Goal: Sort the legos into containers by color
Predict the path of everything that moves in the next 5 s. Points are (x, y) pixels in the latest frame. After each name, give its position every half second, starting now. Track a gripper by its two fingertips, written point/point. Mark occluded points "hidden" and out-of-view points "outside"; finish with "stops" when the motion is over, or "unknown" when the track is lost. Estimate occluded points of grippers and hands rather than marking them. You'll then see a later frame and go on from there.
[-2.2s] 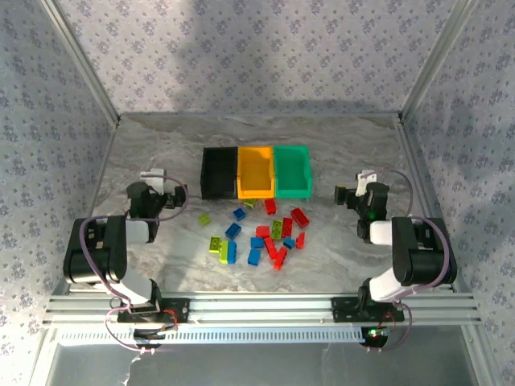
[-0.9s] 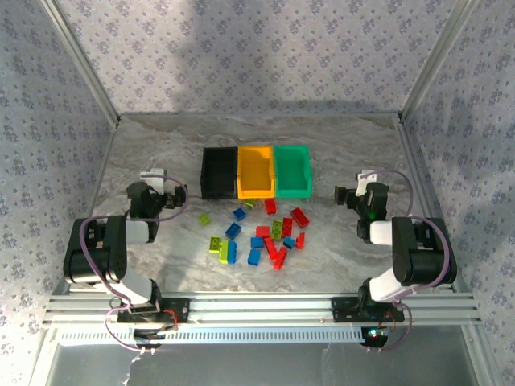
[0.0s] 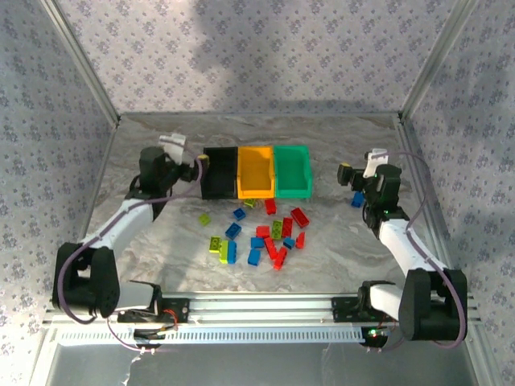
robot's left gripper: (176, 151)/(203, 157) (194, 159)/(219, 155) (197, 192)/(222, 187) (191, 225)/(216, 219) (193, 227)/(216, 224) (193, 224)/(213, 221) (198, 223)/(211, 221) (198, 215)/(209, 213) (194, 221)/(209, 220) (202, 216)/(209, 216) (209, 186)/(218, 186)
robot's right gripper: (345, 165)/(374, 166) (347, 167)/(370, 177) (318, 185)/(344, 189) (311, 198)/(338, 200) stops

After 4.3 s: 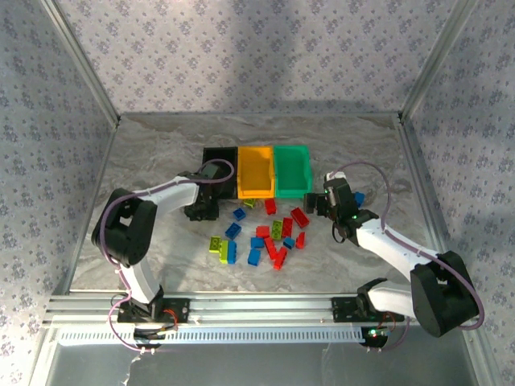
long red lego brick: (299, 217) (299, 217) (299, 217) (299, 217) (299, 217) (299, 217) (300, 217) (301, 213) (303, 194) (303, 179) (294, 179)
robot's left gripper: (200, 218)/(209, 218) (205, 203)/(213, 203) (214, 179)/(227, 180) (210, 194)/(224, 195) (202, 219)/(216, 219) (202, 218)/(217, 218) (199, 219)/(214, 219) (196, 221)/(211, 221) (187, 221)/(202, 220) (182, 224)/(196, 222) (182, 226)/(196, 224)
robot's right gripper: (310, 197)/(338, 198) (309, 197)/(337, 198) (309, 197)/(338, 196) (305, 198)/(332, 197) (296, 215)/(318, 213) (297, 225)/(317, 223) (296, 221)/(310, 219) (298, 222)/(306, 220) (298, 211)/(306, 210) (300, 183)/(308, 183) (290, 184)/(303, 184)

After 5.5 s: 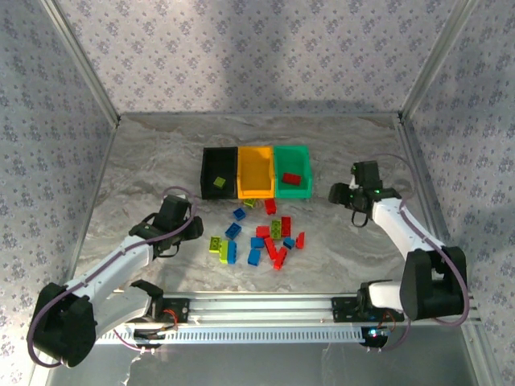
robot's left gripper: (183, 228)/(198, 225) (183, 227)/(198, 225) (183, 228)/(198, 226) (185, 229)/(199, 227) (185, 229)/(199, 227) (185, 229)/(199, 227) (185, 229)/(200, 227) (186, 229)/(200, 227) (186, 229)/(200, 227) (195, 219)/(212, 217) (229, 197)/(245, 200)
robot's right gripper: (333, 195)/(351, 200) (351, 202)/(369, 210) (353, 202)/(360, 205) (309, 176)/(315, 177) (258, 169)/(265, 167) (250, 177)/(263, 174) (254, 190)/(267, 186) (264, 195)/(275, 192) (262, 190)/(273, 187) (265, 190)/(276, 187) (294, 206)/(306, 204)

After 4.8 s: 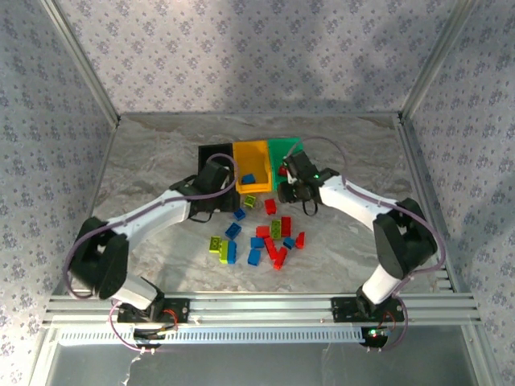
small lime green lego brick: (249, 202) hidden hidden hidden hidden hidden hidden (223, 179) stops
robot's left gripper: (218, 201)/(235, 202) (238, 198)/(254, 201) (241, 201)/(256, 205) (244, 204)/(254, 206) (243, 196)/(253, 198) (234, 196)/(242, 198) (204, 175)/(213, 175) (207, 170)/(222, 172) (201, 192)/(216, 193) (200, 205)/(215, 206) (199, 212)/(213, 213)
robot's right gripper: (282, 194)/(294, 192) (294, 206)/(306, 204) (294, 204)/(306, 201) (295, 204)/(307, 201) (296, 202)/(308, 200) (296, 202)/(308, 199) (296, 203)/(309, 200) (293, 203)/(305, 200) (272, 217)/(285, 213) (264, 207)/(278, 204) (267, 200)/(276, 197)

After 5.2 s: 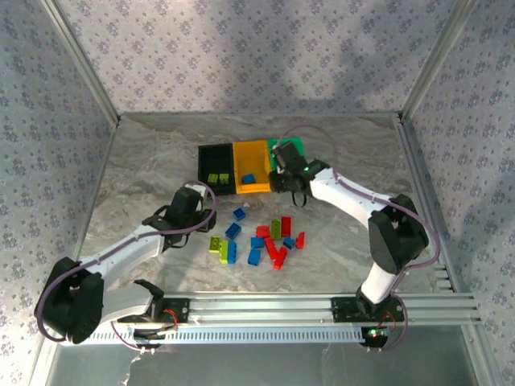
robot's right gripper: (275, 182)/(284, 180) (283, 164)/(294, 163) (281, 170)/(294, 169) (286, 217)/(300, 215) (295, 233)/(310, 232) (295, 237)/(308, 237) (297, 239)/(307, 240) (301, 235)/(308, 235) (287, 172)/(293, 173) (282, 150)/(290, 150) (277, 168)/(289, 166)

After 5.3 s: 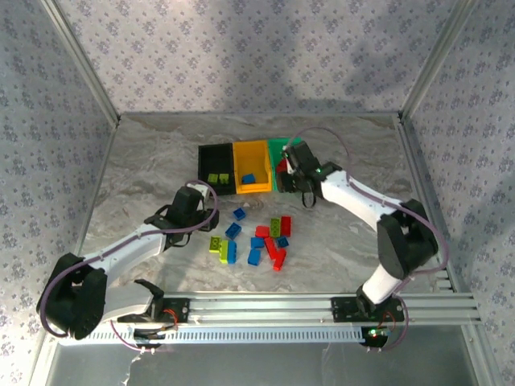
small blue lego brick: (239, 214) hidden hidden hidden hidden hidden hidden hidden (243, 166) stops
robot's left gripper: (200, 213)/(215, 215) (222, 207)/(239, 211) (234, 208)/(250, 215) (235, 211)/(244, 215) (242, 197)/(251, 200) (251, 165)/(260, 168) (243, 155)/(260, 160) (231, 183)/(249, 190) (226, 217)/(243, 225) (227, 223)/(243, 231) (230, 226)/(241, 232)
robot's right gripper: (282, 183)/(295, 180) (297, 207)/(309, 204) (295, 205)/(308, 201) (296, 206)/(308, 202) (297, 205)/(310, 202) (295, 206)/(308, 202) (295, 206)/(308, 202) (294, 206)/(307, 202) (292, 208)/(305, 203) stops

